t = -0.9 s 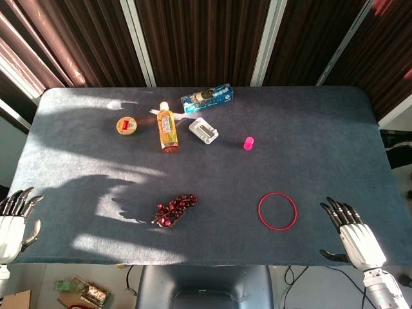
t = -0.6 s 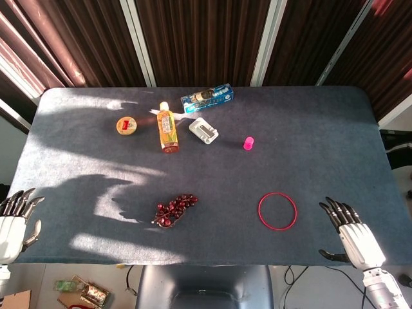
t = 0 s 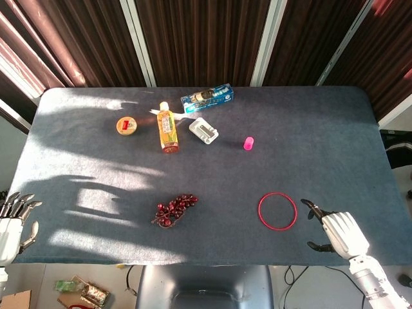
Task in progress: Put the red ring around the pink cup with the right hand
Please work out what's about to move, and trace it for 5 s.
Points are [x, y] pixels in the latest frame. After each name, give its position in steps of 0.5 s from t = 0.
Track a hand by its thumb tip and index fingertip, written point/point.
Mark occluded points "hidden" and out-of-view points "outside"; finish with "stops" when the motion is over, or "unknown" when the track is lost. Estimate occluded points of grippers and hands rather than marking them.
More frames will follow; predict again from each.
red ring: [277, 211] [277, 211] [277, 211] [277, 211] [277, 211] [277, 211] [277, 210] [281, 210] [284, 204] [282, 183] [270, 155]
left robot hand: [36, 222]/[42, 203] [36, 222]/[42, 203] [32, 221]/[38, 202] [28, 221]/[33, 201] [28, 221]/[33, 201] [28, 221]/[33, 201] stops
right robot hand: [308, 243]/[301, 200] [294, 229]/[289, 219] [283, 232]/[280, 223] [279, 232]/[278, 225] [279, 231]/[278, 225] [280, 231]/[279, 225] [281, 230]/[280, 225] [282, 229]/[281, 224] [281, 225]/[281, 220] [274, 202]/[275, 198] [260, 173]/[261, 169]

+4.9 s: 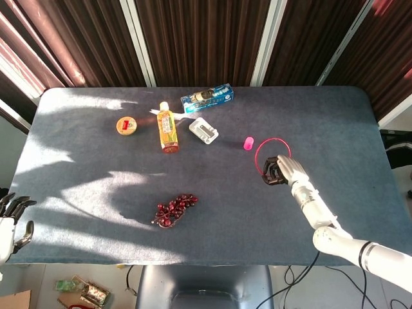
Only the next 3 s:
red ring: [273, 158] [256, 145] [246, 144] [245, 145] [242, 149] stops
right robot hand: [263, 176]/[265, 173] [245, 162]/[248, 157] [236, 160]/[238, 156] [236, 160]/[238, 156] [233, 162]/[235, 156] [235, 163]/[235, 152] [278, 184]/[278, 168]

